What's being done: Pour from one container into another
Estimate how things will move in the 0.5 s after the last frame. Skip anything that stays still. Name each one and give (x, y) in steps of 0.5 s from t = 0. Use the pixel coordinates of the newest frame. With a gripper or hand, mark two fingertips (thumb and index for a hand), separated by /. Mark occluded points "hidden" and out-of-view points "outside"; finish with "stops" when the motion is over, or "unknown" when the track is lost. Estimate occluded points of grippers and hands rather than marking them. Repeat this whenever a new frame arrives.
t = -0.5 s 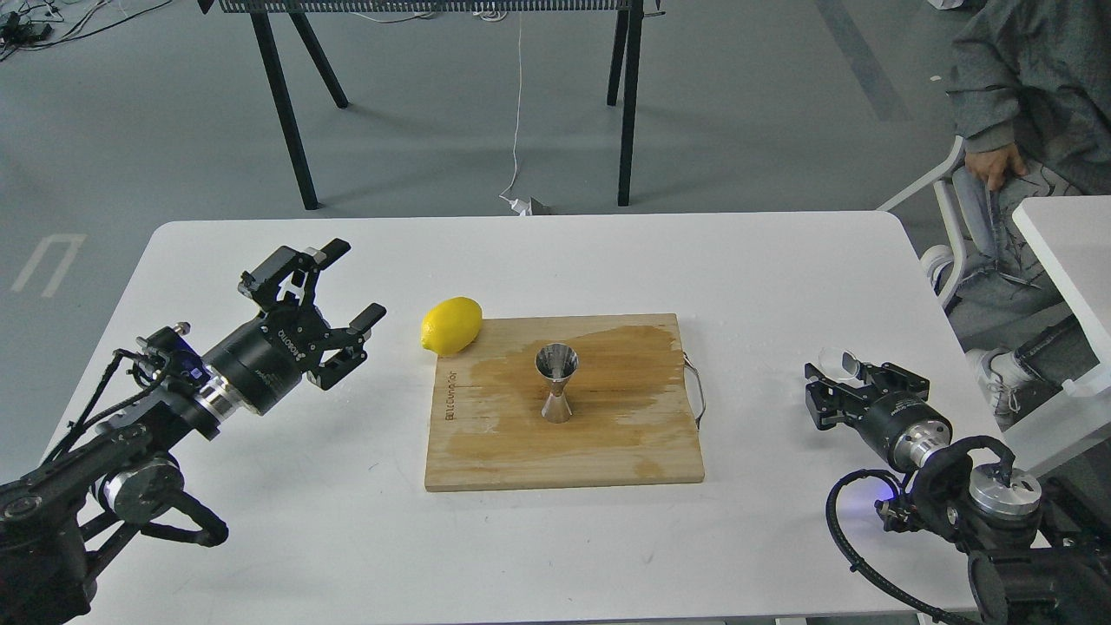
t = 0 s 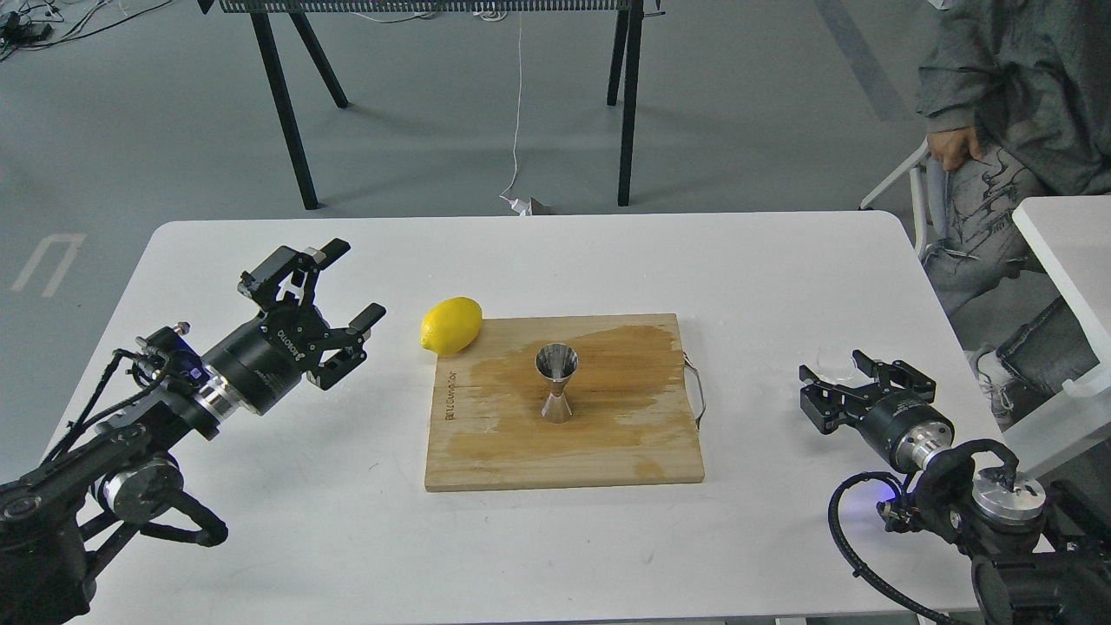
person's hand: (977, 156)/(955, 168) (898, 125)/(875, 130)
robot's right gripper: (864, 356)/(804, 372) (938, 327)/(869, 350)

